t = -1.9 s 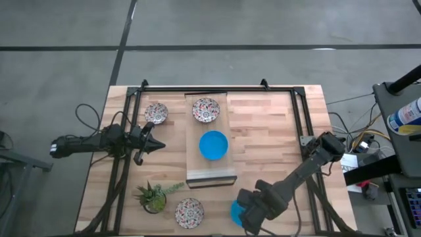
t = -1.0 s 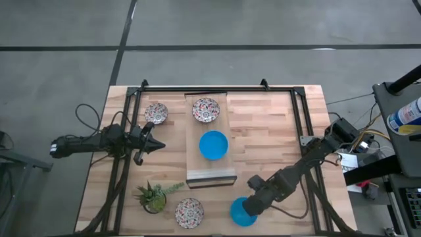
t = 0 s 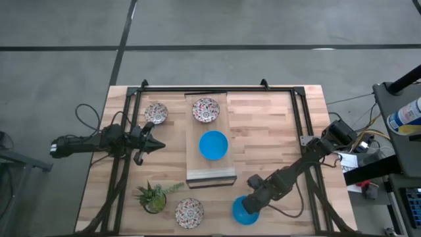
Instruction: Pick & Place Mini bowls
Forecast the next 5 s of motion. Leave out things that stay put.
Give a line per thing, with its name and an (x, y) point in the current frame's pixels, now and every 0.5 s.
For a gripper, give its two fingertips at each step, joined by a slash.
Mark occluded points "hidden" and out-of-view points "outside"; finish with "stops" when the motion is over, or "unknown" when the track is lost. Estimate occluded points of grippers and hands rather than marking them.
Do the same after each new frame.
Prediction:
blue bowl: (245, 210) (250, 212) (252, 193) (239, 175) (219, 146) (216, 143) (215, 145) stops
robot's left gripper: (163, 145)/(163, 145) (163, 145)/(163, 145) (163, 145)/(163, 145) (163, 145)/(163, 145) (163, 145)/(163, 145) (163, 145)/(163, 145) (163, 145)/(163, 145) (163, 145)/(163, 145) (163, 145)/(163, 145) (165, 135)/(165, 135) (163, 131)/(163, 131)
robot's right gripper: (255, 204)/(256, 203) (259, 205)/(259, 205) (262, 185)/(262, 185) (251, 170)/(251, 170) (234, 142)/(234, 142) (228, 135)/(228, 135) (227, 139)/(227, 139) (223, 137)/(227, 135) (219, 133)/(222, 130) (215, 133)/(215, 133) (217, 131)/(217, 131)

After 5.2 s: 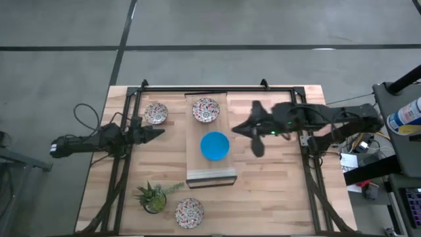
patterned mini bowl: (156, 114) (156, 114) (156, 114) (156, 114) (156, 114) (156, 114) (156, 114) (156, 114) (157, 114) (159, 111) (159, 105)
robot's left gripper: (163, 130)/(163, 130) (161, 124)/(161, 124) (160, 119)/(160, 119) (158, 113)/(157, 113) (152, 113)/(155, 111) (150, 112)/(155, 110) (145, 110)/(149, 108) (145, 112)/(150, 111) (147, 114)/(151, 113) (150, 109)/(150, 109) (150, 105)/(150, 105)
robot's right gripper: (231, 130)/(231, 130) (250, 133)/(250, 133) (262, 135)/(262, 135) (267, 137)/(267, 137) (268, 144)/(268, 144) stops

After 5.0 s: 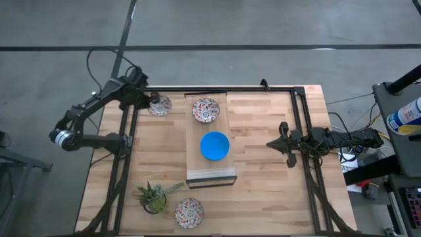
patterned mini bowl: (159, 105) (162, 100) (166, 94) (176, 91) (190, 91) (202, 96) (206, 102) (205, 108) stops
robot's left gripper: (150, 105)/(150, 105) (153, 102)/(153, 102) (157, 95)/(157, 95) (167, 91)/(167, 91) (180, 91)/(180, 91) (192, 95)/(192, 95) (193, 98)/(193, 98) (193, 103)/(193, 103) (194, 104)/(196, 105) (193, 101)/(198, 102) (191, 105)/(196, 106)

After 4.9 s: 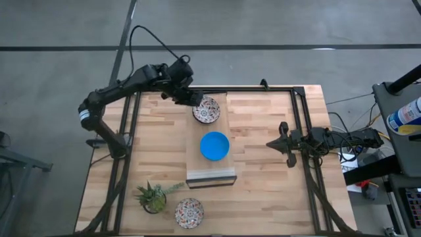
patterned mini bowl: (189, 213) (189, 213) (189, 213) (189, 213) (189, 213) (189, 213) (189, 213) (189, 213) (187, 213) (188, 207) (191, 167)
robot's left gripper: (192, 103)/(197, 103) (179, 118)/(184, 121) (171, 153)/(173, 160) (172, 187)/(174, 194) (179, 193)/(182, 199) (179, 196)/(182, 203) (181, 200)/(184, 206) (180, 202)/(183, 208) (182, 206)/(182, 207) (180, 206)/(180, 206) (181, 173)/(181, 173)

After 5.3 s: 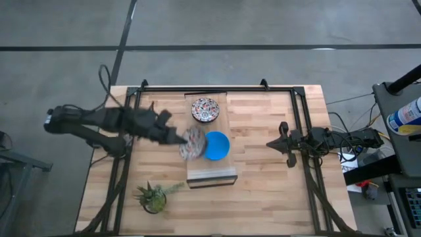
patterned mini bowl: (193, 144) (200, 99) (208, 98) (207, 102) (205, 106) (205, 108) stops
robot's left gripper: (183, 140)/(183, 140) (189, 100)/(189, 100) (196, 99)/(196, 99) (190, 103)/(190, 103) (193, 106)/(193, 106) (192, 108)/(195, 107) (189, 108)/(195, 107) (191, 105)/(197, 105) (190, 108)/(196, 109) (190, 108)/(196, 110) (185, 104)/(191, 106)

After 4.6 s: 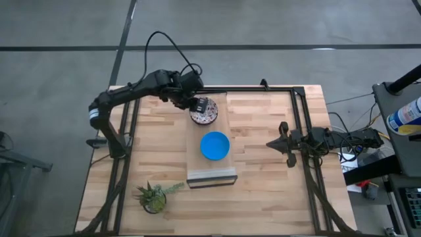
robot's left gripper: (190, 106)/(195, 107) (185, 102)/(190, 104) (182, 104)/(182, 104) (175, 118)/(175, 118) (168, 136)/(168, 136) (163, 138)/(163, 138) stops

